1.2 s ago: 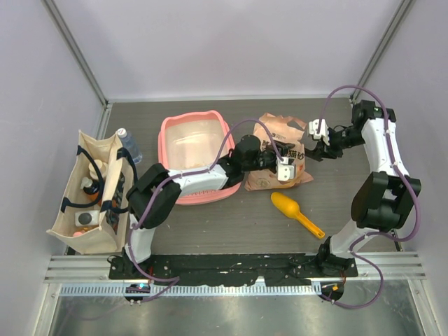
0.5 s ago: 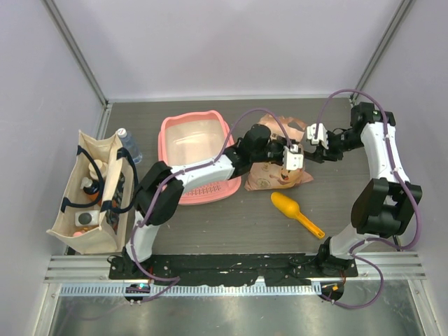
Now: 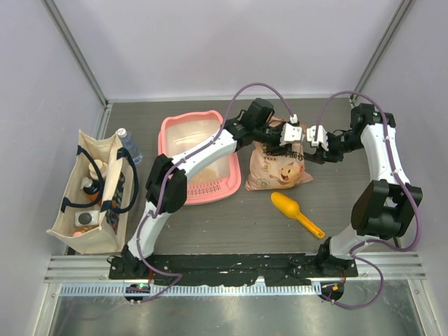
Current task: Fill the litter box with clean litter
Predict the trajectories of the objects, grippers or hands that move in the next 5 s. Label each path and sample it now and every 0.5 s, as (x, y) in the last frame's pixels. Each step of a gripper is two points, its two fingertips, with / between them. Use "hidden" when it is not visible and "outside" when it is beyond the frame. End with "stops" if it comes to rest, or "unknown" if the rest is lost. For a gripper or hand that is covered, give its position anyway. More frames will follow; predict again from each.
black bag clip: (313, 158) (314, 155) (310, 144) (305, 154) (307, 153) (313, 145) (310, 149) (308, 150) (308, 150) (306, 148) (301, 150)
robot's left gripper: (296, 145)/(294, 156) (294, 156)/(293, 158) (293, 155)/(293, 155) (292, 155)/(292, 155) (291, 158)/(291, 158) (288, 158)/(288, 158) (287, 159)/(286, 159) (285, 159)/(284, 159) (285, 154)/(285, 154) stops
robot's right gripper: (315, 160)/(314, 156) (316, 158)/(316, 155) (315, 146)/(316, 142) (305, 163)/(307, 161) (309, 154)/(311, 152) (318, 148)/(318, 145) (313, 150)/(313, 146) (309, 145)/(309, 141) (311, 150)/(310, 146) (307, 150)/(307, 146) (303, 151)/(302, 148)

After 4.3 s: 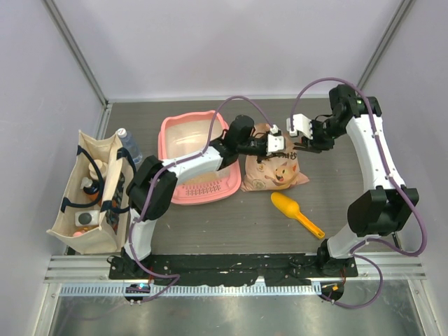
black bag clip: (307, 148) (302, 149) (296, 151) (284, 153) (278, 155) (277, 156) (277, 157) (280, 157) (287, 155) stops
robot's left gripper: (285, 153)/(285, 153) (286, 153)/(285, 154) (281, 145)/(281, 160) (255, 133)/(259, 150) (244, 137)/(249, 153) (241, 138)/(247, 154) (238, 139)/(244, 155) (236, 139)/(243, 154) (241, 136)/(247, 152) (241, 137)/(247, 153) (243, 143)/(248, 159)
robot's right gripper: (309, 149)/(309, 146) (304, 152)/(303, 148) (300, 151)/(300, 148) (298, 148)/(296, 144) (297, 148)/(295, 144) (294, 149)/(292, 145) (291, 153)/(290, 149) (288, 157)/(288, 153) stops

